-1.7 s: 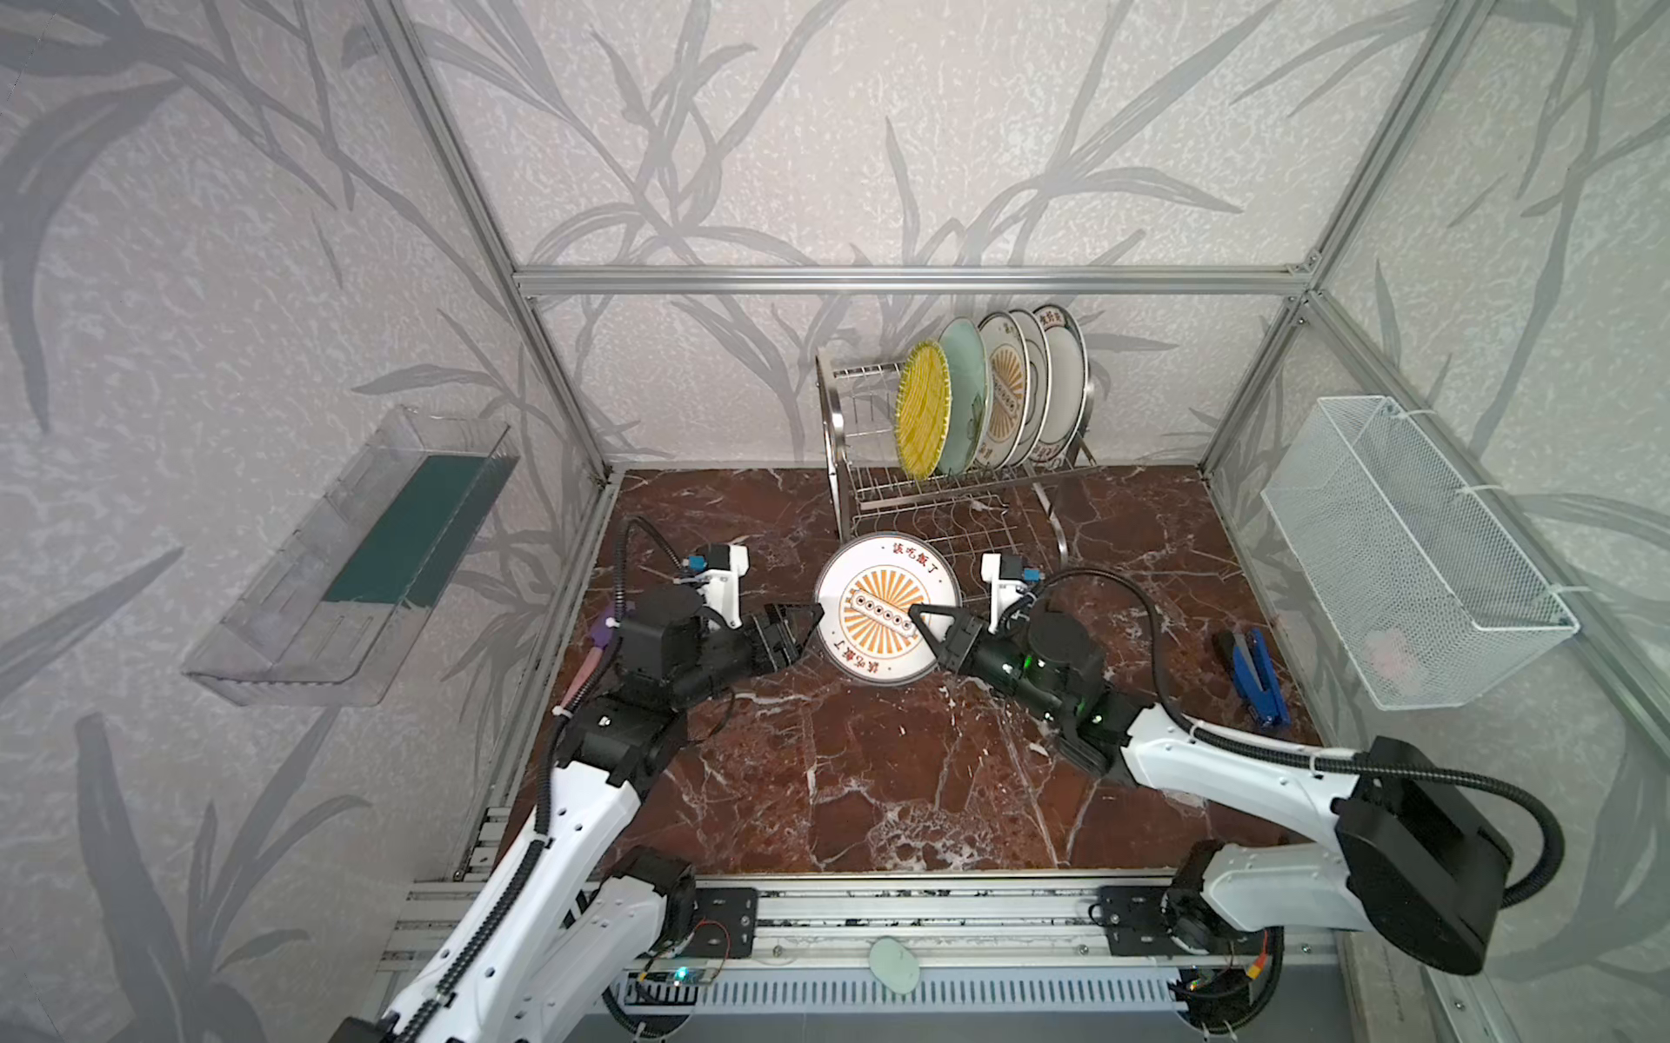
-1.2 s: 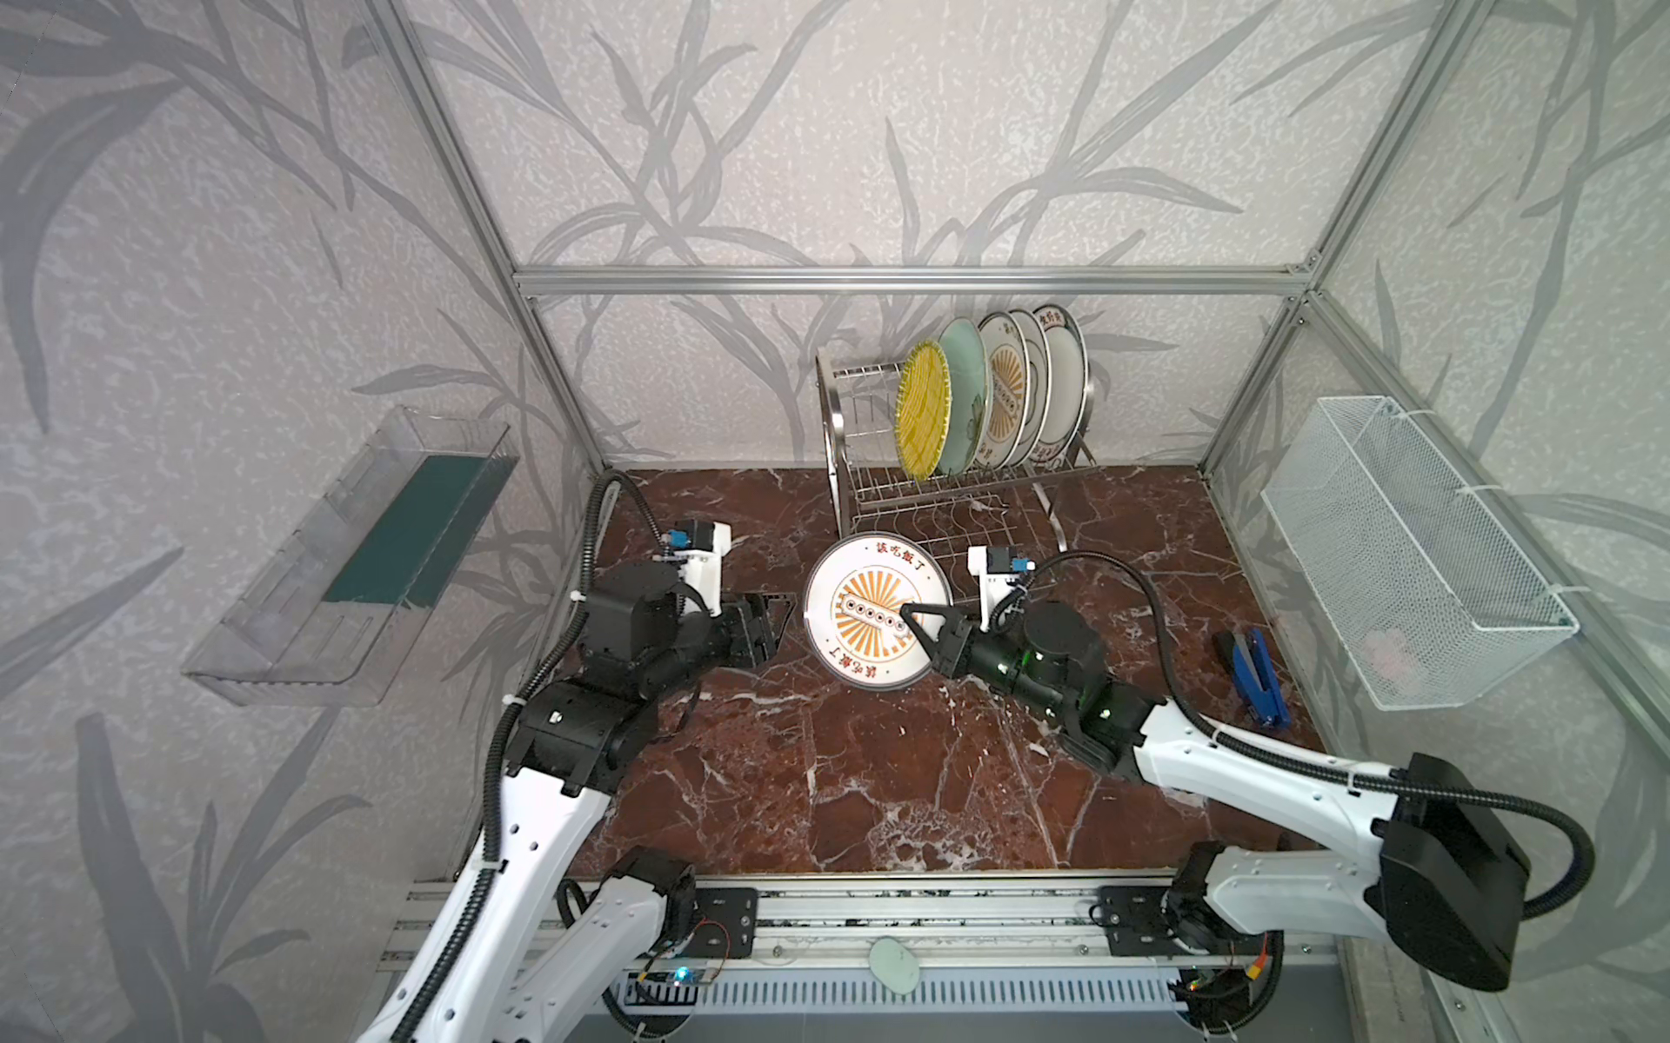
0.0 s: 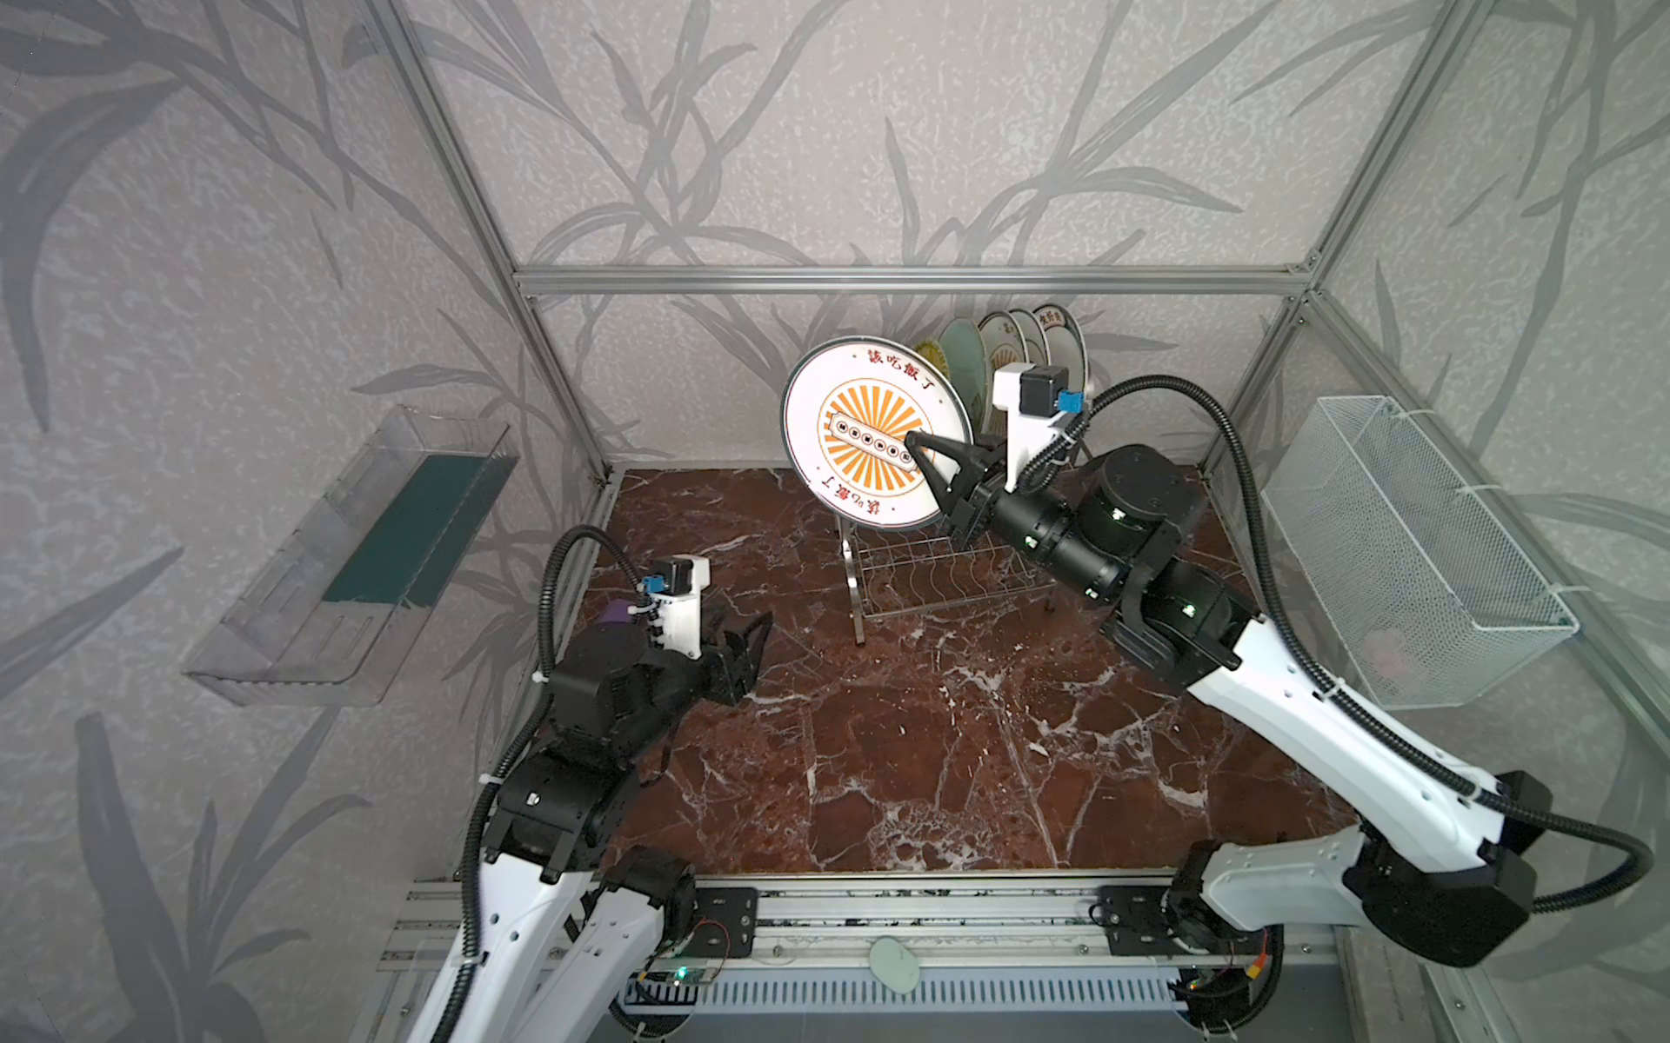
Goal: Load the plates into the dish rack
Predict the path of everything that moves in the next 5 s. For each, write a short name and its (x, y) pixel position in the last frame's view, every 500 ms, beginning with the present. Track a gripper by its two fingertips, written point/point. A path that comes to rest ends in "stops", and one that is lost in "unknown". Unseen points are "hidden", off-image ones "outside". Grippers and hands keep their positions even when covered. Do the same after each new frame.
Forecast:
white plate with orange sunburst: (877, 433) (882, 391) (886, 358) (883, 371) (881, 389) (875, 397) (872, 402) stops
robot's right gripper: (909, 437)/(915, 433) (910, 383)/(918, 381) (911, 365)/(920, 363) (898, 387)/(907, 386) (903, 395)/(911, 395) (897, 404)/(906, 404) (889, 418)/(897, 417) (886, 417)/(894, 417) (882, 418)/(892, 417) (875, 418)/(891, 416) (873, 407)/(901, 404)

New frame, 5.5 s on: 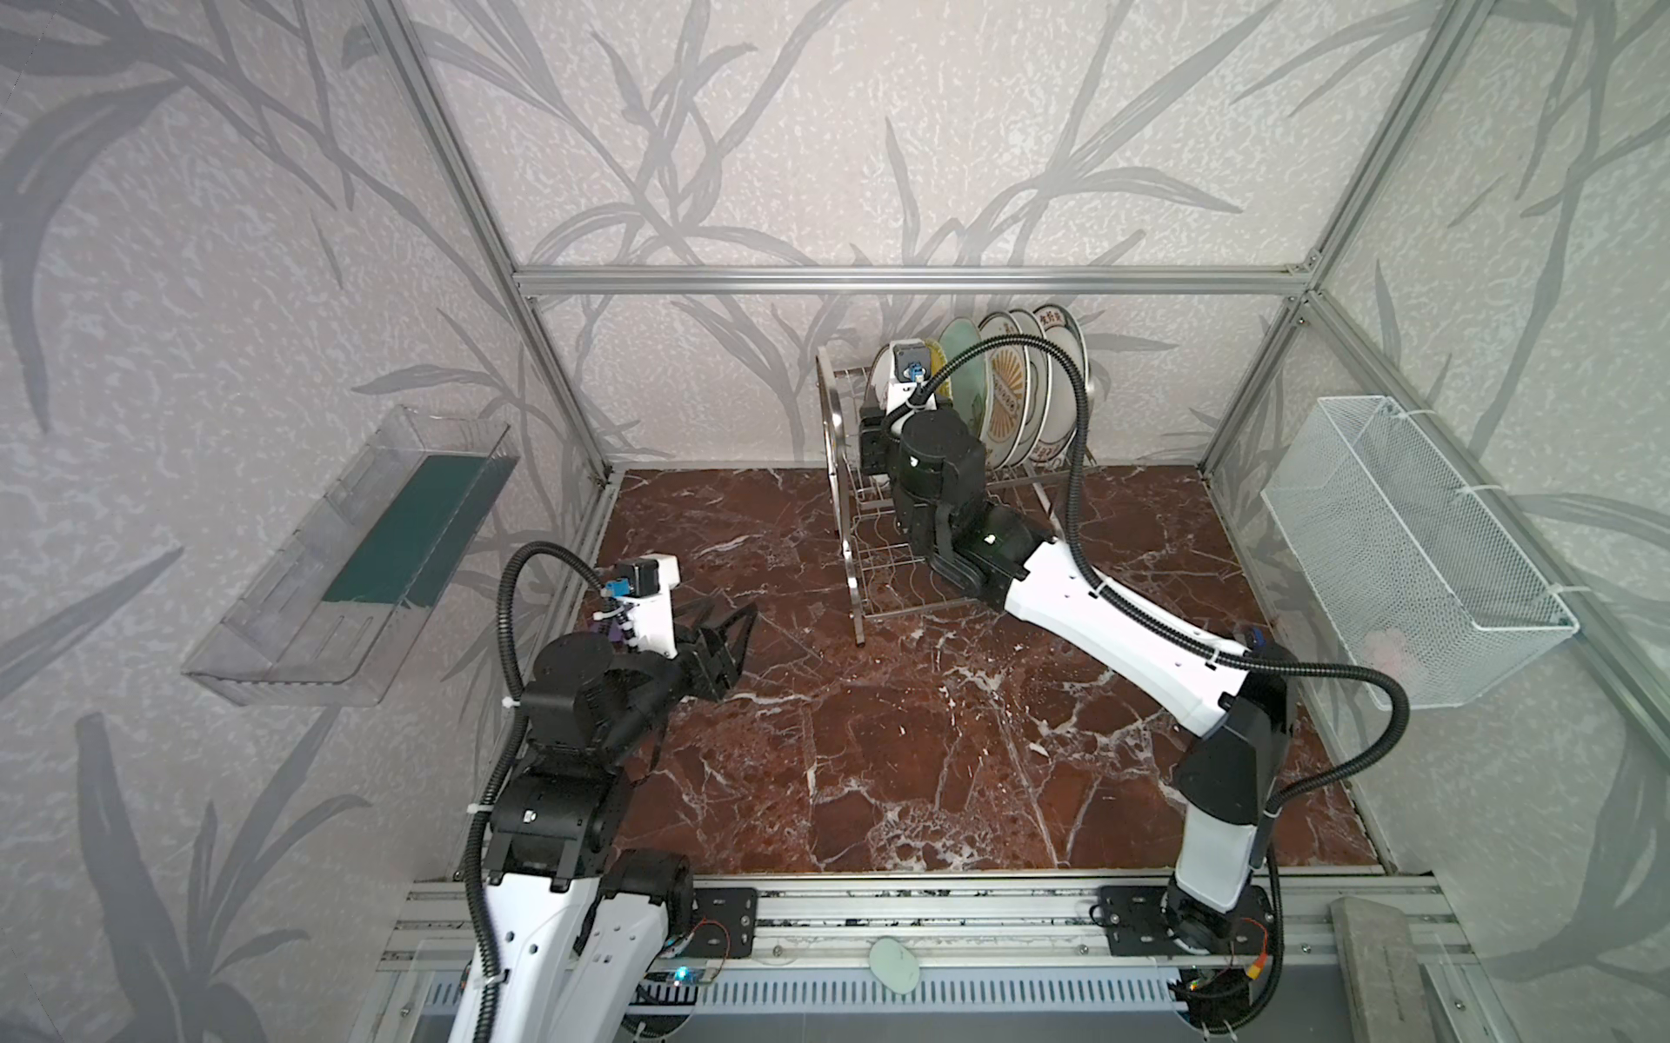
robot's left gripper: (717, 600)/(754, 606) (717, 599)/(753, 603) (714, 598)/(751, 601) (702, 604)/(740, 602) (689, 603)/(731, 599) (663, 604)/(734, 594) (660, 606)/(727, 587) (640, 618)/(709, 601) (645, 615)/(712, 606) (658, 612)/(720, 606) (664, 610)/(724, 605)
robot's right gripper: (870, 389)/(915, 385) (873, 384)/(932, 375) (999, 399)/(1061, 391) (1105, 480)/(1164, 479) (1119, 560)/(1180, 565) (1134, 572)/(1211, 586) (1138, 571)/(1211, 586) (1149, 575)/(1217, 594) (1148, 576)/(1215, 593) (1146, 583)/(1214, 598) (1130, 596)/(1196, 607)

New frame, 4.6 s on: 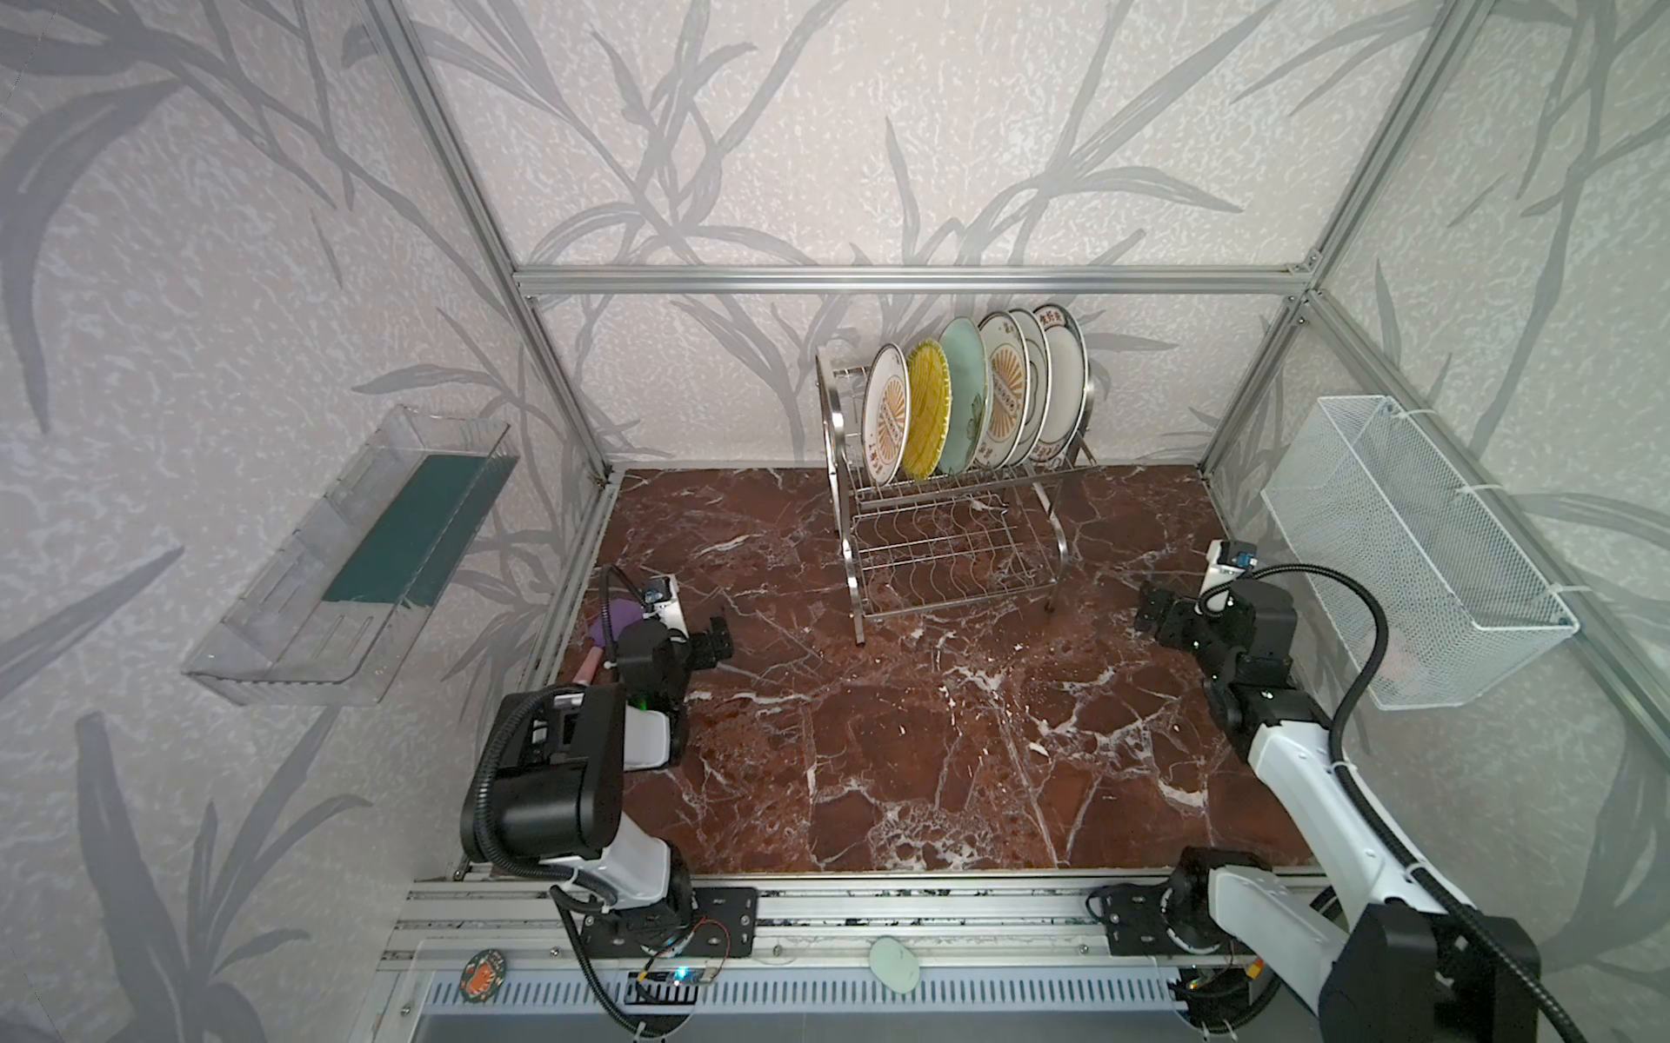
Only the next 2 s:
robot's right gripper: (1143, 586)/(1211, 600) (1123, 600)/(1186, 608) (1101, 603)/(1161, 605) (1065, 614)/(1124, 605) (1077, 611)/(1138, 606)

